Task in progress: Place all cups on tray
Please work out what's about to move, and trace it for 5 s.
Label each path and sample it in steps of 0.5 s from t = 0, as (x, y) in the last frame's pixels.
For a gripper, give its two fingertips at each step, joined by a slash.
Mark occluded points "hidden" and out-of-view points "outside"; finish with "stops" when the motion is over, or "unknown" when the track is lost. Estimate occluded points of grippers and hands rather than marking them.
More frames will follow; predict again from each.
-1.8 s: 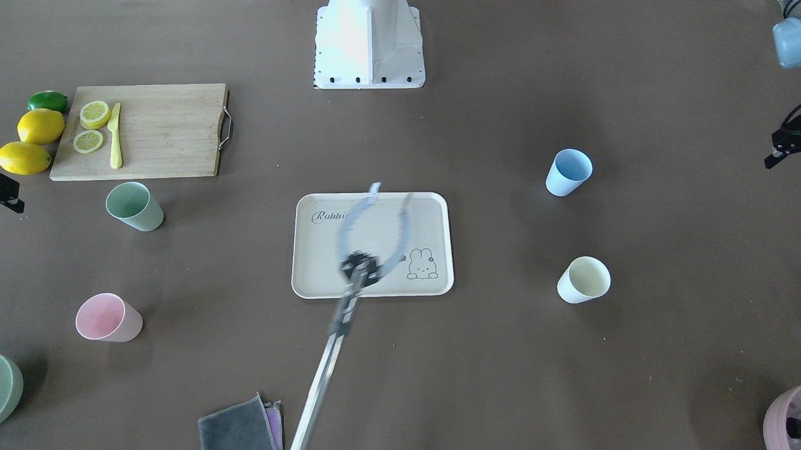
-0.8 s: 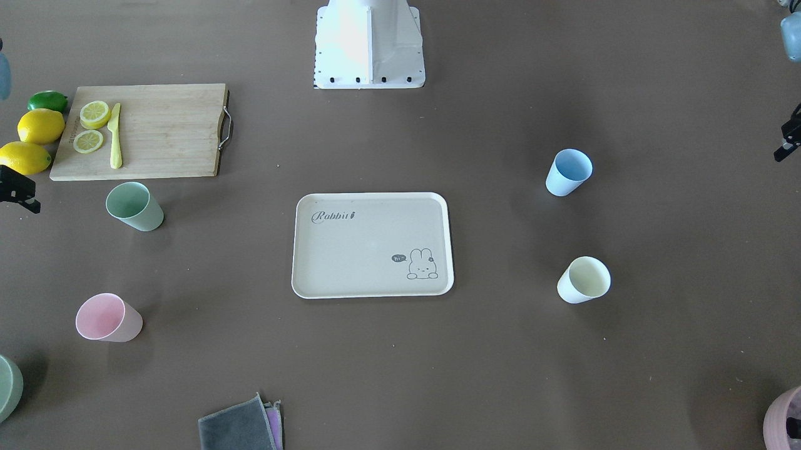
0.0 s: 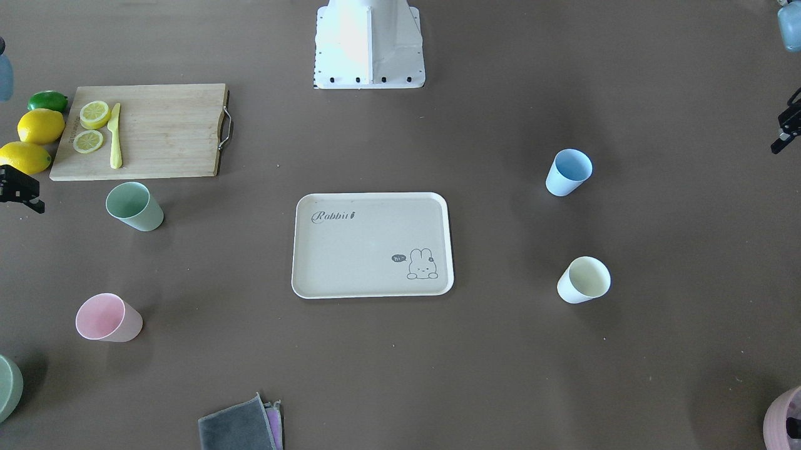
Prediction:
green cup: (134, 206) (134, 206) (134, 206) (134, 207) (135, 208) (135, 209) (169, 213) (205, 215) (238, 212) (272, 209) (293, 208)
robot's left gripper: outside/(775, 153) outside/(775, 153) outside/(775, 155) outside/(775, 156) outside/(775, 157) outside/(770, 161) (760, 186)/(715, 178) (678, 202)/(634, 196) (617, 192)/(575, 184) (609, 178)/(569, 169) (602, 173)/(572, 167)
robot's right gripper: (42, 210)/outside (58, 209)/(8, 227) (83, 208)/(34, 225) (118, 210)/(71, 223) (131, 207)/(88, 219) (119, 212)/(112, 214) (131, 217)/(130, 217) (194, 219)/(193, 219) (246, 212)/(245, 213) (269, 211)/(267, 211) (276, 209)/(275, 209)

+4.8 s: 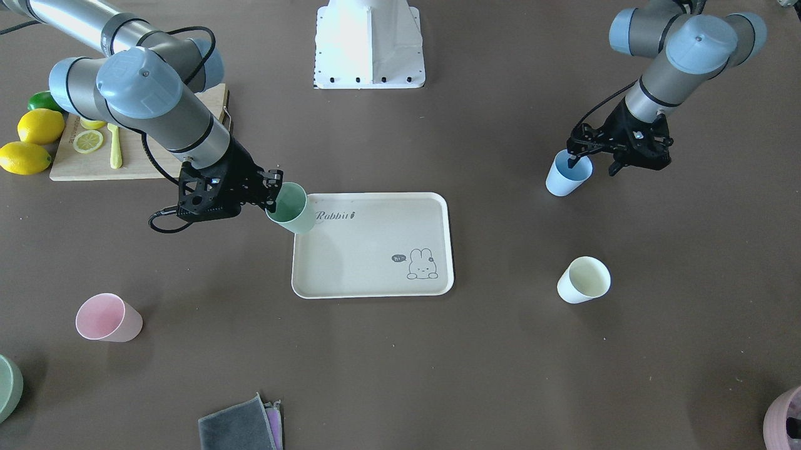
green cup: (290, 207) (297, 209) (304, 210) (311, 211) stops
blue cup: (568, 172) (536, 178) (503, 184) (471, 189) (451, 196) (432, 202) (413, 208) stops
pink cup: (109, 318) (109, 318) (109, 318) (109, 318) (109, 318) (109, 318) (109, 318) (108, 317) (107, 316) (120, 313) (167, 305)
robot's left gripper: (610, 173)/(571, 165) (587, 174)/(577, 172) (539, 181)/(538, 181) (472, 195)/(470, 195) (431, 196)/(430, 196) (428, 208)/(426, 208) (450, 222)/(424, 216) (513, 242)/(465, 229) (539, 246)/(490, 233) (601, 253)/(552, 239) (655, 260)/(607, 248)
robot's right gripper: (273, 209)/(271, 209) (281, 211)/(280, 212) (288, 211)/(287, 211) (300, 208)/(289, 210) (287, 216)/(245, 221) (204, 250)/(156, 256) (129, 288)/(78, 294) (91, 303)/(40, 309) (96, 308)/(51, 311) (97, 309)/(82, 310) (138, 303)/(136, 303)

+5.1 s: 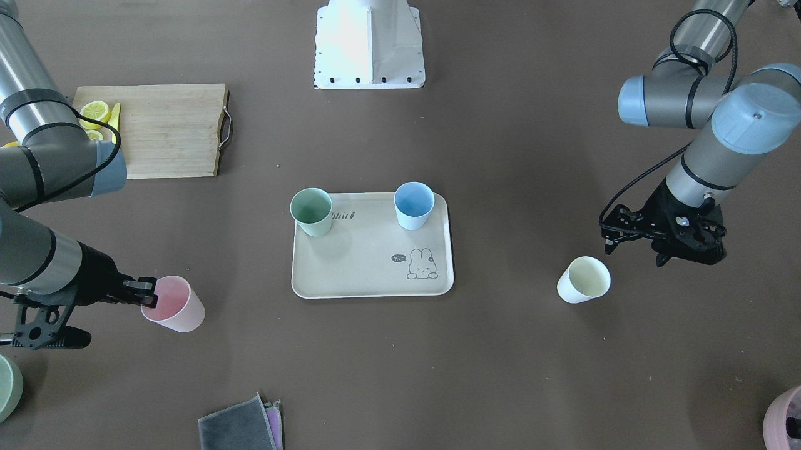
pink cup: (173, 304) (239, 280) (289, 261) (304, 254) (310, 255) stops
cream cup: (583, 280) (583, 280) (583, 280) (564, 276) (469, 257) (395, 241) stops
robot's left gripper: (655, 262)/(608, 250) (645, 285)/(602, 276) (623, 286)/(588, 277) (582, 281)/(576, 279) (473, 258)/(472, 258) (413, 243)/(410, 242) (486, 244)/(444, 237) (663, 217)/(607, 203) outside/(758, 180) outside/(791, 167) outside
robot's right gripper: (149, 302)/(147, 302) (230, 277)/(228, 277) (274, 257)/(272, 257) (295, 247)/(293, 247) (299, 249)/(280, 248) (243, 255)/(197, 253) (199, 259)/(154, 258) (70, 251)/(21, 256) outside outside outside

